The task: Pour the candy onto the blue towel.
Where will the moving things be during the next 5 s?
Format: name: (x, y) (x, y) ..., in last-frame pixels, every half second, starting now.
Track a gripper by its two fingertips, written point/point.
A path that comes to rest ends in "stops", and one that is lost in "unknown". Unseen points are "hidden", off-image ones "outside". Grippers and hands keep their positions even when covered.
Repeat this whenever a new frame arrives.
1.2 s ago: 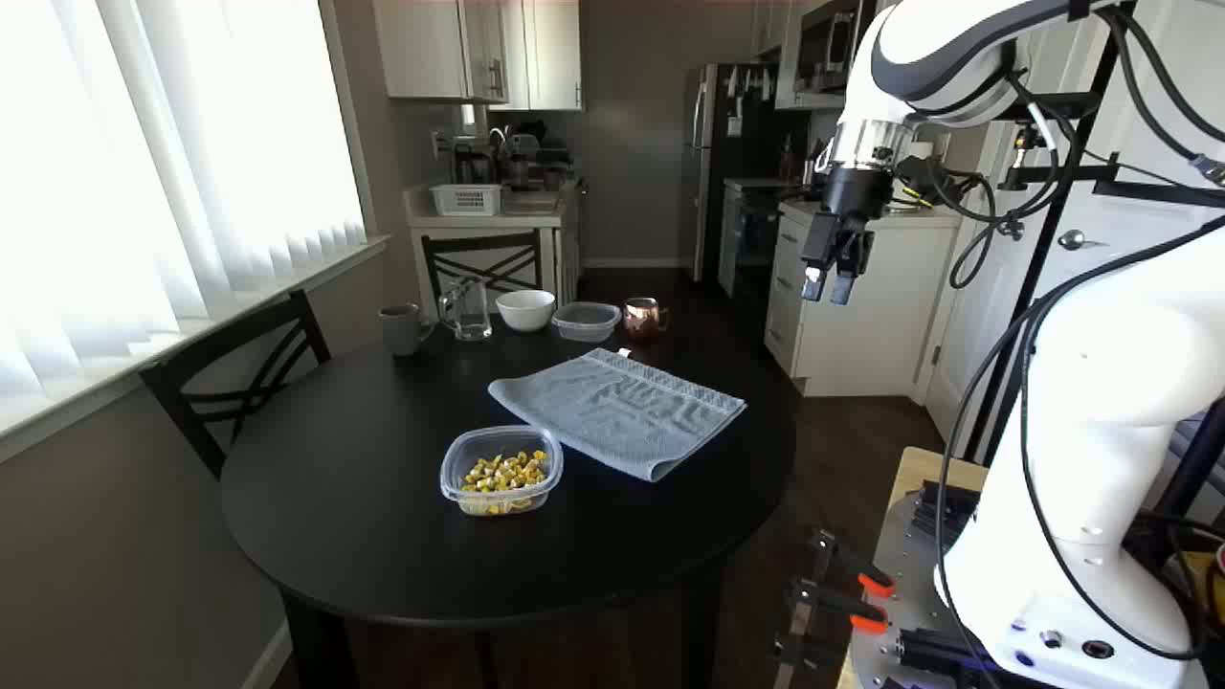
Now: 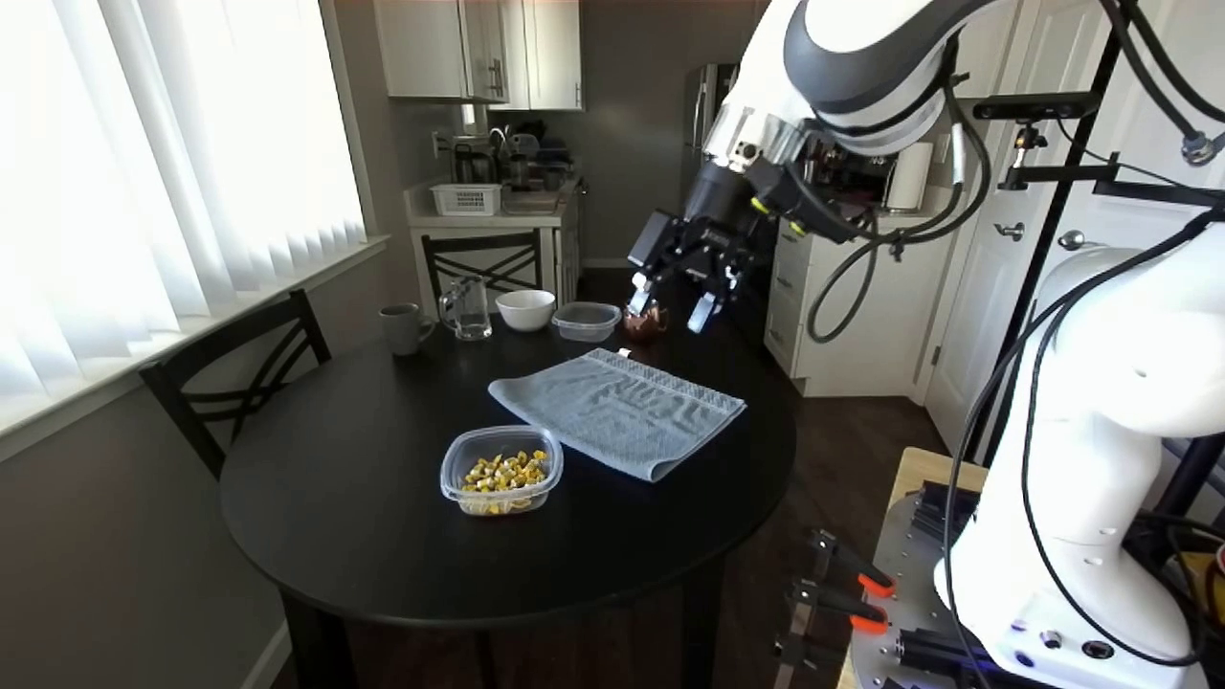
clear plastic container: (502, 471) (502, 471) (502, 471) (502, 471) (502, 471) (502, 471) (502, 471) (501, 470) (498, 463) (494, 455) (500, 427)
gold-wrapped candy: (505, 477) (505, 477) (505, 477) (505, 477) (505, 477) (505, 477) (505, 477) (505, 476) (502, 469) (498, 462) (504, 434)
gripper: (694, 330)/(640, 315) (609, 385)/(544, 369) (637, 366)/(580, 354) (627, 388)/(566, 392) (624, 409)/(564, 415) (592, 447)/(532, 455) (589, 448)/(530, 453) (588, 452)/(535, 456) (554, 465)/(527, 467) (539, 452)/(536, 452) (544, 425)/(541, 425)

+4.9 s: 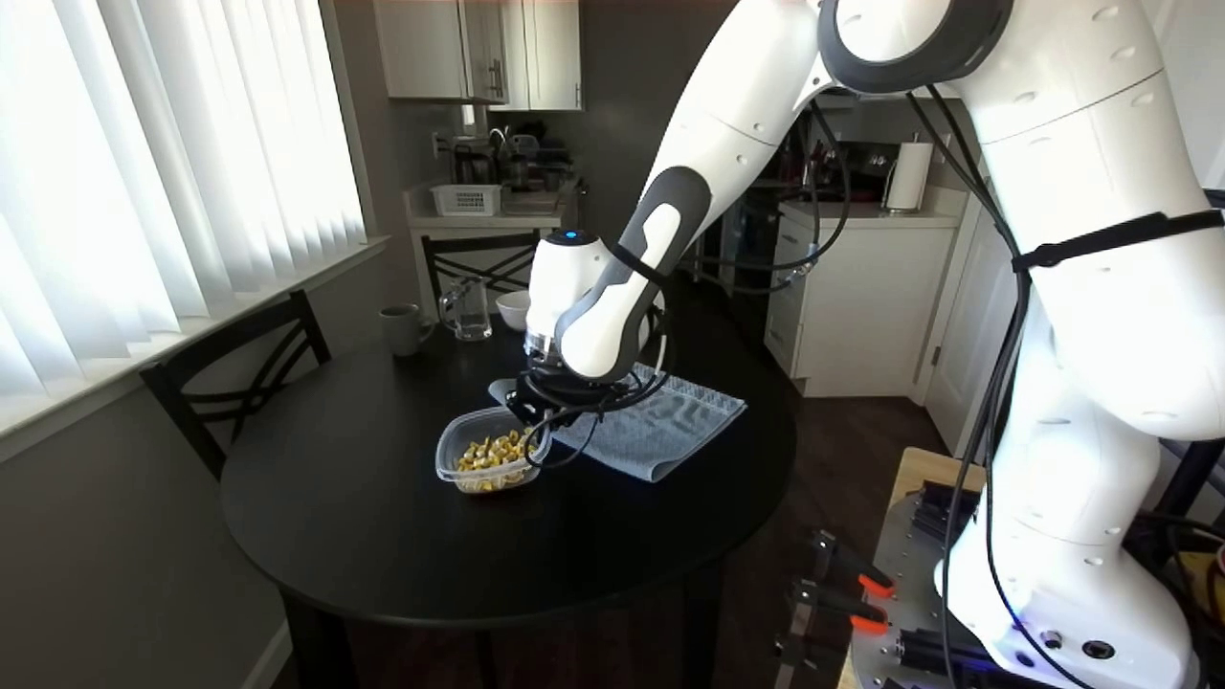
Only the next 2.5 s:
clear plastic container: (492, 450) (522, 365) (552, 319) (577, 307) (621, 322) (634, 335)
gold-wrapped candy: (496, 457) (528, 370) (556, 329) (581, 323) (614, 363) (620, 390)
gripper: (543, 440)/(540, 440) (564, 351)/(561, 351) (589, 285)/(586, 286) (607, 257)/(605, 259) (652, 261)/(651, 263) (648, 246)/(647, 248)

